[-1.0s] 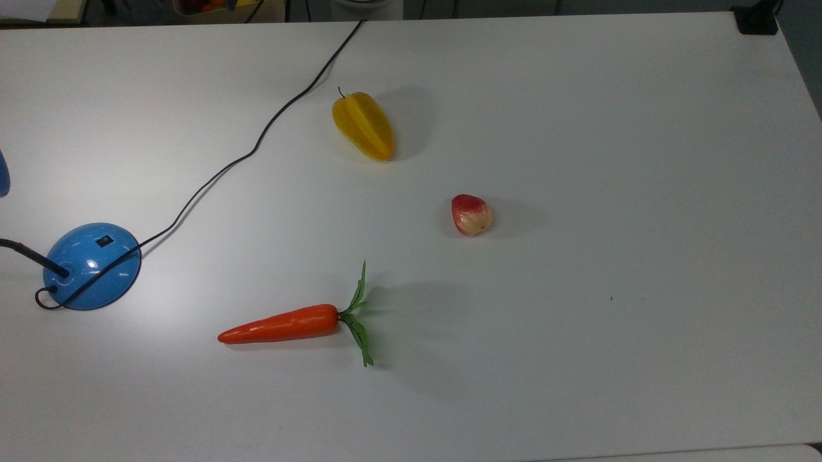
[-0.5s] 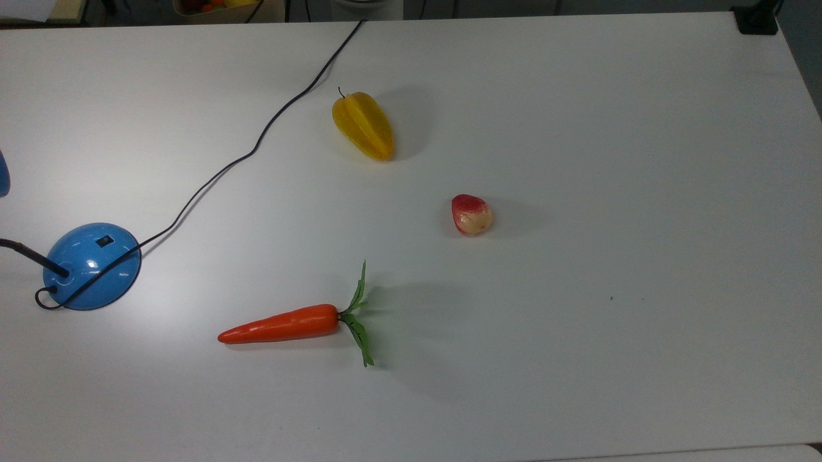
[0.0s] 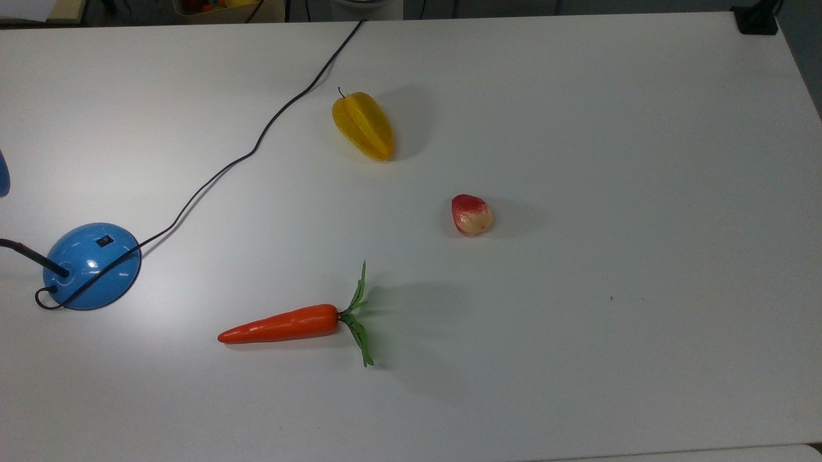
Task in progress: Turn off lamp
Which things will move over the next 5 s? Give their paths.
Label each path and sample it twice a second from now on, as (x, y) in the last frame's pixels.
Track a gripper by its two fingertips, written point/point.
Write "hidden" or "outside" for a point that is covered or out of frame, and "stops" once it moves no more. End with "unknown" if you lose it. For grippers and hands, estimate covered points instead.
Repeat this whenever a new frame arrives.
gripper: outside (189, 12)/(190, 12) (152, 56)/(153, 56) (114, 117)/(114, 117) (112, 155)/(113, 155) (92, 185)/(93, 185) (76, 204)/(76, 204) (90, 219)/(90, 220) (99, 229)/(100, 229) (107, 236)/(107, 236) (106, 236)/(107, 237)

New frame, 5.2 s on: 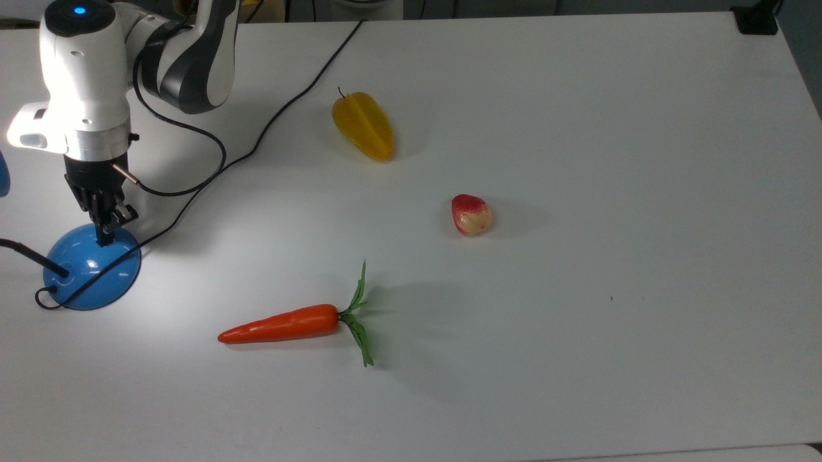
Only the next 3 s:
gripper: (107, 236)/(107, 237) (109, 236)/(109, 237) (112, 230)/(113, 230) (114, 193)/(115, 193) (211, 130)/(212, 130) (267, 15)/(269, 15) outside

